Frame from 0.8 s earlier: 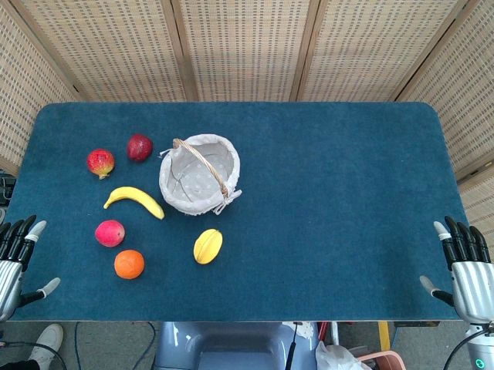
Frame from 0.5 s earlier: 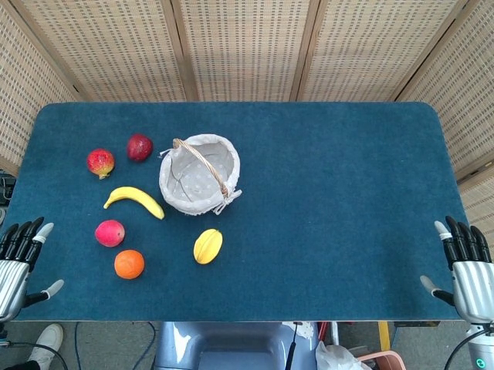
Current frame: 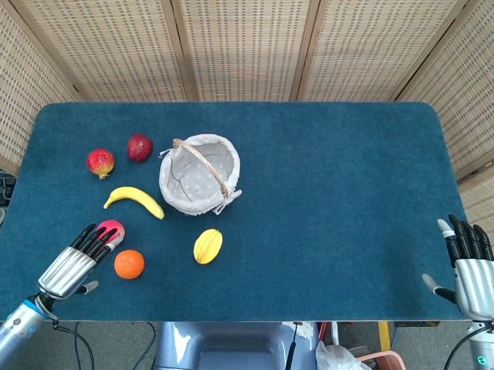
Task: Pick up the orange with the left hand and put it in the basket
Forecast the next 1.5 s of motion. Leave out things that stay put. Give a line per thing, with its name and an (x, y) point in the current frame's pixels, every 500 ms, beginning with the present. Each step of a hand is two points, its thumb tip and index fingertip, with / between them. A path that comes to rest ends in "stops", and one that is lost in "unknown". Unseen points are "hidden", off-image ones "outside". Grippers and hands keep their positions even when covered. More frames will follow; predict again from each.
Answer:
orange: (129, 264) (128, 258) (138, 218) (170, 185)
left robot hand: (97, 283)/(122, 238) (118, 274)/(137, 243) (140, 234)/(152, 205) (165, 205)/(180, 166)

